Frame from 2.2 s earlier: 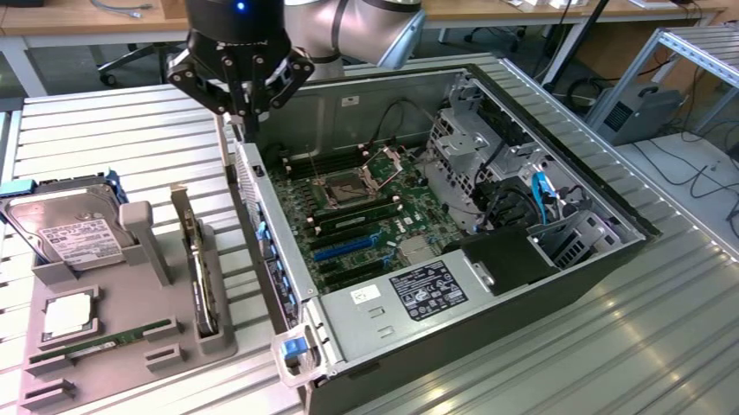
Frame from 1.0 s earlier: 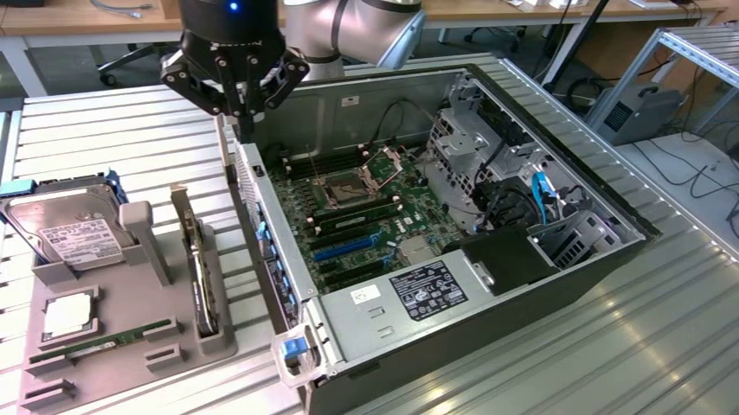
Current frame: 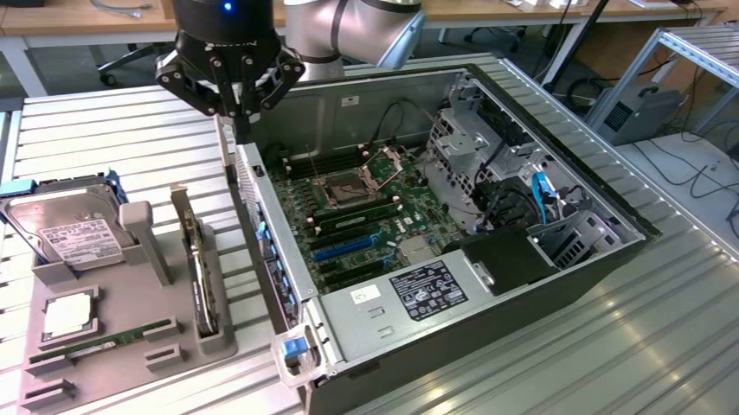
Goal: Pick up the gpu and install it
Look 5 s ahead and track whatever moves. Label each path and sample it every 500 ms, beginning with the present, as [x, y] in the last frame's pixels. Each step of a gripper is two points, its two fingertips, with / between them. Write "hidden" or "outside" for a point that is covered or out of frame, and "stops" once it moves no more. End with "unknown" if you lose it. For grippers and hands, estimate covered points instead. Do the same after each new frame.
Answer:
gripper: [244, 138]/[243, 138] [242, 138]/[242, 139] [240, 139]/[240, 139] [239, 139]/[239, 139] [238, 139]/[237, 139] [236, 139]/[236, 140] [235, 140]/[234, 140] [233, 140]/[233, 140] [228, 141]/[228, 141] [220, 142]/[219, 142] [214, 143]/[214, 143]

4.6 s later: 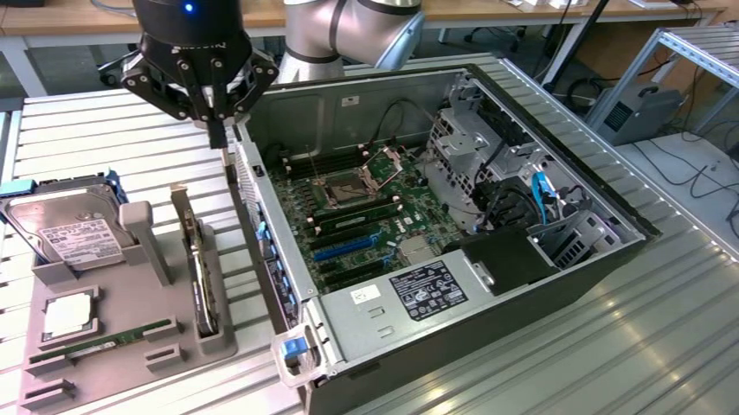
gripper: [219, 142]/[219, 142] [212, 144]/[211, 144] [200, 146]/[199, 146] [199, 146]/[199, 146] [200, 147]/[199, 147] [200, 148]/[199, 148] [200, 149]/[200, 149] stops

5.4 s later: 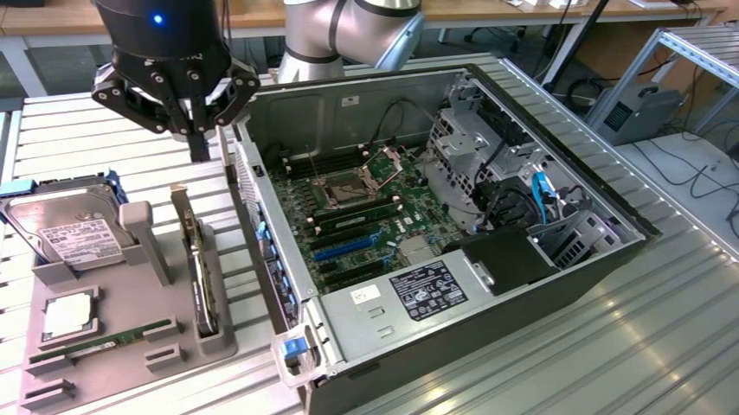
gripper: [202, 155]/[201, 155] [202, 157]/[202, 157] [203, 158]/[202, 158] [203, 159]/[202, 160] [203, 161]/[203, 161] [204, 163]/[203, 163] [204, 164]/[204, 164] [205, 166]/[204, 166] stops

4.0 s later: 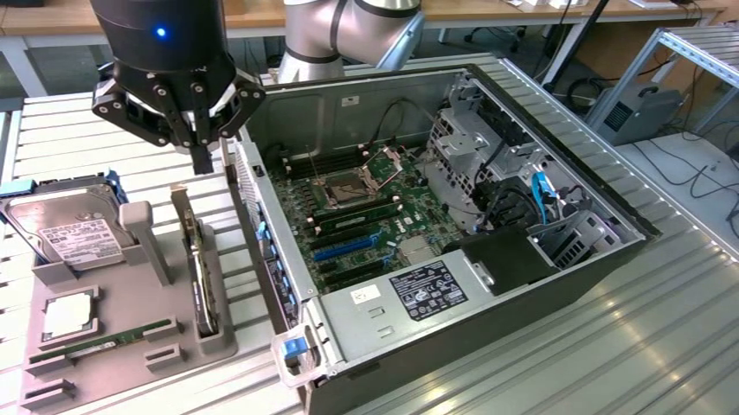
gripper: [205, 167]/[205, 167] [205, 169]/[205, 169] [206, 170]/[205, 171] [206, 172]/[206, 172] [207, 174]/[206, 174] [207, 175]/[207, 175] [208, 176]/[207, 177] [208, 178]/[207, 178] stops

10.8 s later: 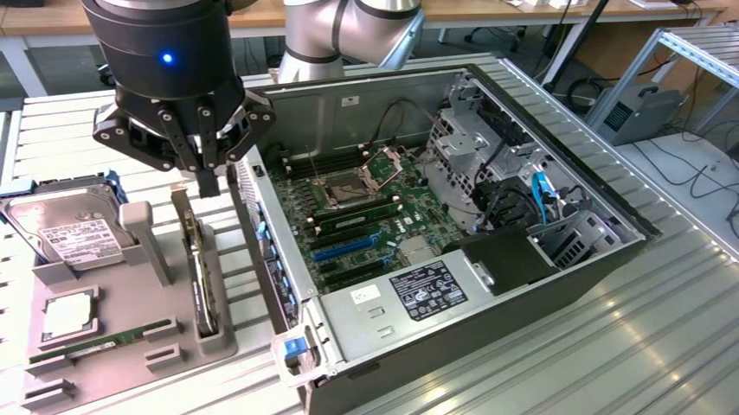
gripper: [211, 189]/[210, 190] [211, 189]/[210, 189] [222, 186]/[199, 190] [231, 182]/[188, 190] [231, 181]/[187, 188] [227, 181]/[183, 188] [222, 181]/[178, 188] [219, 181]/[175, 188] stops

